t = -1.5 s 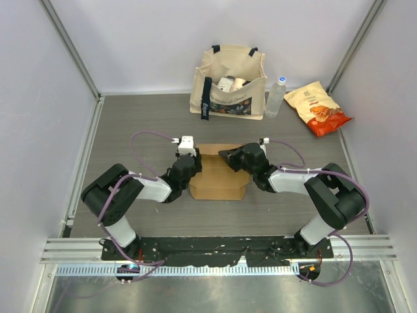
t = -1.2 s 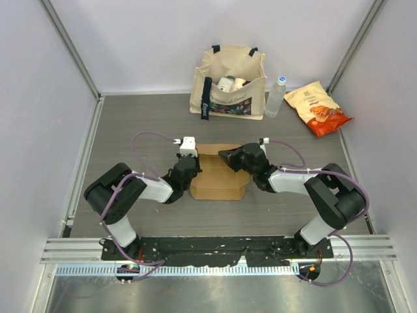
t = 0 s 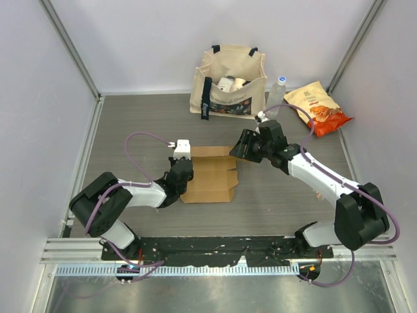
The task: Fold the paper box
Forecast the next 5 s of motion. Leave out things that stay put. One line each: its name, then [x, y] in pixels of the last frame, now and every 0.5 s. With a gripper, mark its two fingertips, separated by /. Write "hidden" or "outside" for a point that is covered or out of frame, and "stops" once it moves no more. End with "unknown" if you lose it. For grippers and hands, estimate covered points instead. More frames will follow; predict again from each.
robot's right gripper: [231, 153]/[241, 156] [226, 151]/[235, 154] [225, 148]/[230, 151] [230, 153]/[237, 156] [228, 150]/[231, 152] [232, 152]/[236, 155] [247, 166]/[248, 166] [246, 169]/[246, 169] [235, 161]/[235, 161] [231, 165]/[231, 165] [234, 169]/[235, 169]

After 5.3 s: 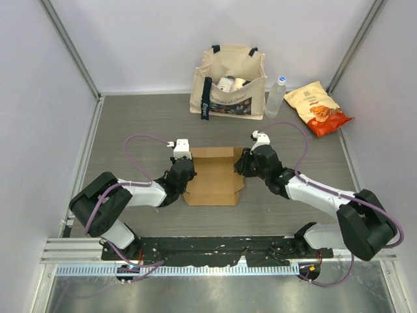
robot's right gripper: [235, 166]/[240, 166] [242, 184]/[244, 184] [258, 144]/[267, 144] [248, 153]/[255, 150] [249, 155]/[249, 155] [239, 166]/[239, 166] [232, 168]/[233, 168] [237, 164]/[242, 164] [239, 156]/[243, 159] [236, 164]/[237, 165] [233, 161]/[234, 162]

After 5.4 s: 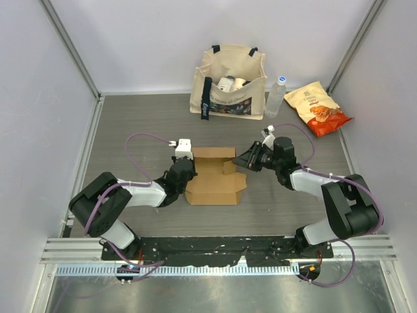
robot's right gripper: [233, 160]/[235, 161] [257, 152]/[261, 153] [235, 170]/[240, 170] [234, 164]/[240, 162] [232, 160]/[238, 157] [229, 157]/[236, 154] [235, 155]/[236, 154] [236, 156]/[237, 156] [235, 162]/[245, 160] [234, 162]/[245, 160] [234, 161]/[239, 160]

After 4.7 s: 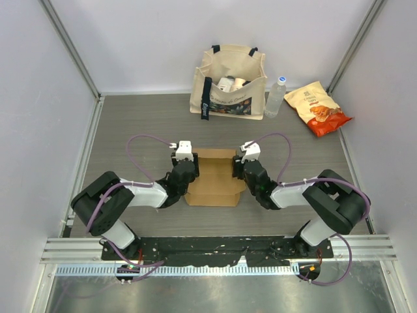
robot's left gripper: [185, 160]/[196, 160] [188, 162]/[194, 162] [193, 156]/[194, 155] [183, 161]/[195, 160] [179, 161]/[199, 163] [171, 168]/[188, 165] [183, 160]/[196, 155] [189, 160]/[196, 158] [192, 160]/[195, 158] [188, 164]/[193, 162] [173, 154]/[185, 151]
robot's right gripper: [234, 161]/[244, 159] [234, 160]/[237, 160] [237, 162]/[238, 162] [237, 163]/[238, 162] [236, 163]/[239, 162] [231, 165]/[243, 163] [243, 153]/[256, 154] [235, 156]/[243, 157] [237, 158]/[240, 158] [238, 160]/[241, 160] [250, 156]/[262, 159]

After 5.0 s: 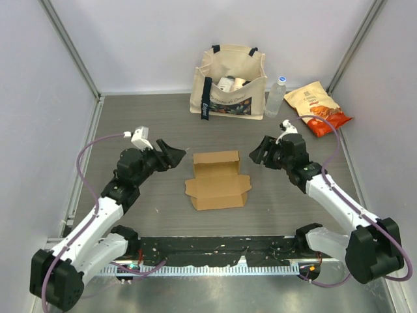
brown cardboard box: [218, 181] [218, 180] [217, 175] [217, 172] [214, 175] [200, 169] [193, 173] [184, 181] [182, 182] [193, 176] [206, 170]
robot's left gripper: [173, 154]/[185, 151] [207, 191]/[220, 198] [218, 193]/[230, 207] [227, 196]/[233, 210] [228, 192]/[228, 193] [217, 171]/[218, 171] [195, 150]/[196, 150] [176, 160]/[176, 159] [173, 158]/[173, 157] [161, 168]/[169, 151] [164, 156]/[181, 154]
robot's right gripper: [250, 155]/[262, 158] [240, 201]/[249, 203] [245, 197]/[245, 197] [246, 187]/[246, 187] [242, 185]/[246, 186] [252, 152]/[265, 156] [218, 196]/[231, 189] [204, 186]/[218, 178] [197, 176]/[208, 170] [218, 167]/[218, 166] [231, 158]/[231, 158]

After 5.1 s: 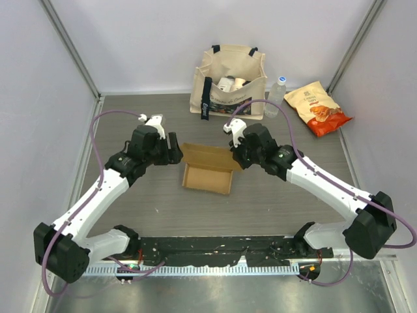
brown cardboard box: [209, 168] [209, 170] [209, 170] [206, 160] [206, 152] [206, 149] stops
small clear plastic packet: hidden [319, 194] [319, 194] [319, 194] [319, 194] [319, 194] [303, 190] [296, 186] [290, 182] [284, 178] [280, 176]
robot's left gripper: [166, 154]/[182, 154] [177, 146]/[187, 149] [183, 149]/[185, 150] [180, 148]/[180, 148] [177, 147]/[178, 147] [179, 148]/[179, 148] stops
robot's right gripper: [234, 158]/[235, 157] [235, 160]/[235, 159] [234, 159]/[235, 159] [249, 138]/[270, 137] [324, 168]/[334, 189] [319, 176]/[326, 195] [276, 166]/[290, 181] [311, 167]/[324, 187] [294, 177]/[306, 194] [273, 171]/[288, 185] [280, 175]/[286, 180]

